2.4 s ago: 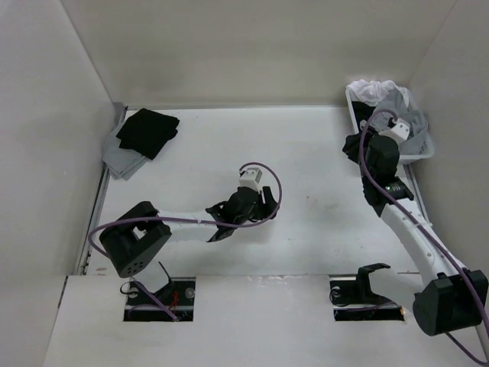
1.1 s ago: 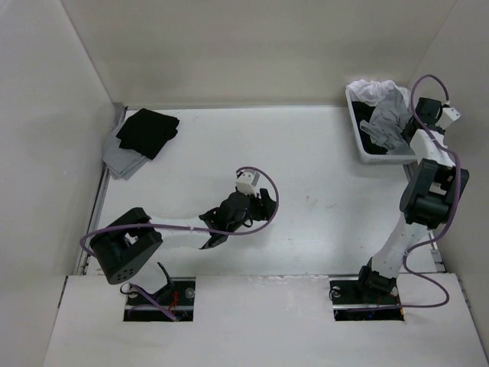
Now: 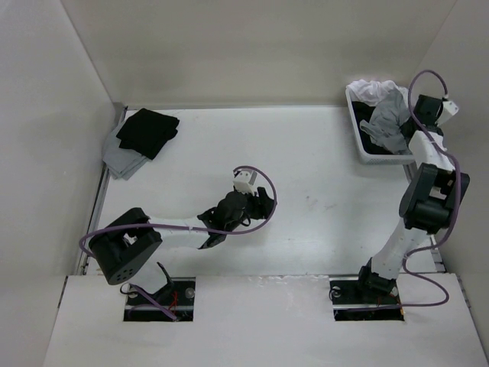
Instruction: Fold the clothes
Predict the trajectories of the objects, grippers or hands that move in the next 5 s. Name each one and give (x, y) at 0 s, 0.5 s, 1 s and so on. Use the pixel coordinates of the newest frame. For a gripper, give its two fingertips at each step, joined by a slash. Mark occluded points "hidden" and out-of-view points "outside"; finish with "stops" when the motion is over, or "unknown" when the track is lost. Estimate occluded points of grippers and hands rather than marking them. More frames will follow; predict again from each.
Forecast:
grey tank top: (390, 122) (328, 146) (273, 174) (260, 195) (260, 195) (260, 195) (260, 199) (250, 201) (239, 202) (246, 192) (251, 184)
robot's left gripper: (263, 199)/(276, 201) (243, 190)/(256, 190) (201, 182)/(212, 176) (206, 207)/(214, 205) (215, 230)/(227, 228) (221, 228)/(228, 227) (226, 224)/(227, 224) (185, 136)/(186, 136) (157, 106)/(159, 106) (186, 99)/(188, 99) (192, 124)/(200, 121)
robot's right gripper: (411, 130)/(411, 130) (370, 43)/(370, 43) (276, 120)/(277, 120) (280, 171)/(280, 171) (285, 245)/(293, 246) (279, 247)/(283, 248) (283, 236)/(283, 236) (308, 169)/(308, 169) (325, 133)/(325, 133) (290, 97)/(290, 97) (298, 110)/(299, 110)

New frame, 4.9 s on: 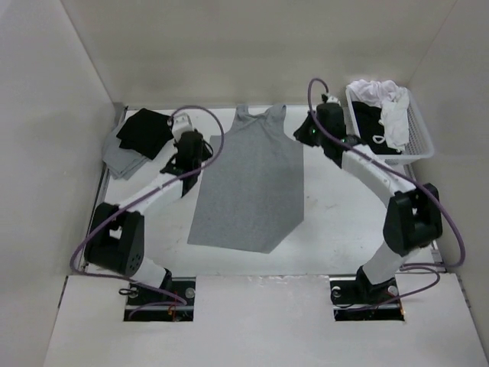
robot's left gripper: (198, 148)/(203, 145) (188, 212)/(196, 207) (183, 238)/(192, 231) (187, 241)/(191, 238) (190, 226)/(192, 225) (186, 212)/(187, 211) (188, 206)/(189, 204) (187, 203)/(188, 202) (191, 204)/(193, 203) stops
robot's right gripper: (294, 134)/(294, 134) (301, 209)/(306, 210) (302, 219)/(308, 222) (298, 217)/(298, 217) (294, 217)/(294, 217) (297, 203)/(304, 206) (295, 208)/(298, 209) (291, 170)/(296, 172) (295, 240)/(299, 241) (292, 246)/(297, 247) (291, 246)/(291, 246)

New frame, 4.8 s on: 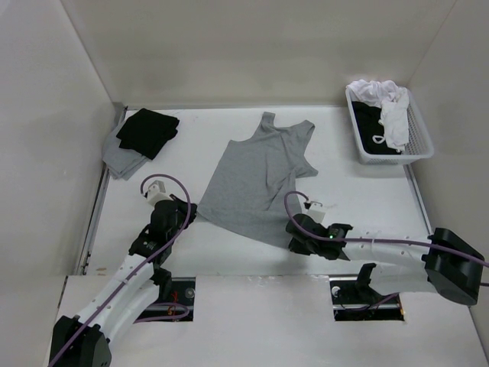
grey tank top: (258, 184) (253, 176) (239, 154) (231, 168) (240, 103) (243, 116) (236, 168) (229, 191) (230, 175) (231, 161) (231, 161)
robot's left gripper: (193, 206)/(194, 205) (188, 188)/(189, 187) (100, 125)/(101, 124) (134, 80)/(135, 79) (151, 61)/(153, 59) (156, 101)/(157, 99) (165, 194)/(167, 193) (167, 190)/(169, 189) (173, 123)/(176, 118) (177, 179)/(182, 174) (172, 196)/(177, 189)
robot's right gripper: (291, 245)/(292, 246) (296, 216)/(296, 216) (375, 113)/(375, 113) (323, 74)/(323, 74) (311, 41)/(311, 41) (320, 101)/(320, 101) (296, 239)/(296, 239) (287, 213)/(287, 213) (282, 115)/(284, 116) (282, 169)/(282, 169) (282, 189)/(284, 190)

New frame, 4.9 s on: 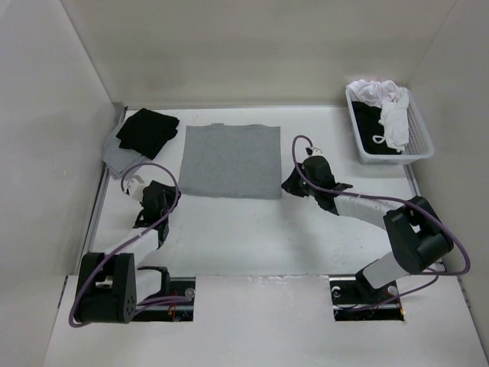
grey tank top: (231, 161) (231, 161) (231, 161) (231, 161) (231, 162) (229, 168) (229, 190) (238, 206) (247, 202) (247, 184) (247, 182)
robot's left gripper: (170, 194)/(175, 188) (175, 197)/(179, 191) (175, 192)/(178, 186) (177, 189)/(178, 188) (175, 192)/(176, 191) (173, 189)/(174, 187) (148, 165)/(149, 164) (159, 161)/(160, 160) (191, 147)/(192, 146) (186, 158)/(187, 157) (183, 181)/(184, 180)
robot's right gripper: (282, 185)/(283, 185) (279, 192)/(284, 193) (278, 193)/(282, 195) (276, 194)/(279, 195) (277, 196)/(281, 198) (279, 198)/(279, 198) (298, 185)/(298, 185) (312, 166)/(312, 166) (294, 151)/(294, 151) (304, 158)/(304, 158) (303, 190)/(303, 190)

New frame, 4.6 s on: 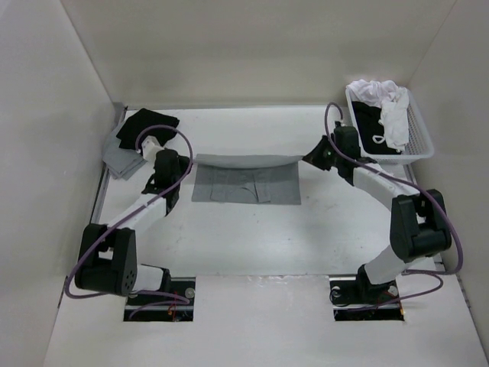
grey tank top: (247, 179) (247, 184) (247, 188) (248, 190) (259, 192) (265, 195) (256, 195) (253, 194) stops
robot's left gripper: (186, 158)/(187, 157) (183, 181)/(184, 180) (177, 194)/(179, 190) (214, 184)/(217, 182) (225, 189)/(229, 188) (224, 184)/(227, 182) (196, 179)/(199, 176) (224, 189)/(228, 187) (234, 202)/(238, 200) (222, 196)/(228, 193) (196, 202)/(206, 196)
robot's right gripper: (304, 158)/(304, 158) (303, 190)/(303, 190) (296, 214)/(301, 216) (297, 208)/(301, 210) (310, 199)/(310, 199) (294, 175)/(294, 175) (235, 184)/(237, 184) (256, 184)/(256, 184) (264, 214)/(264, 214) (267, 200)/(270, 200) (298, 178)/(306, 180)

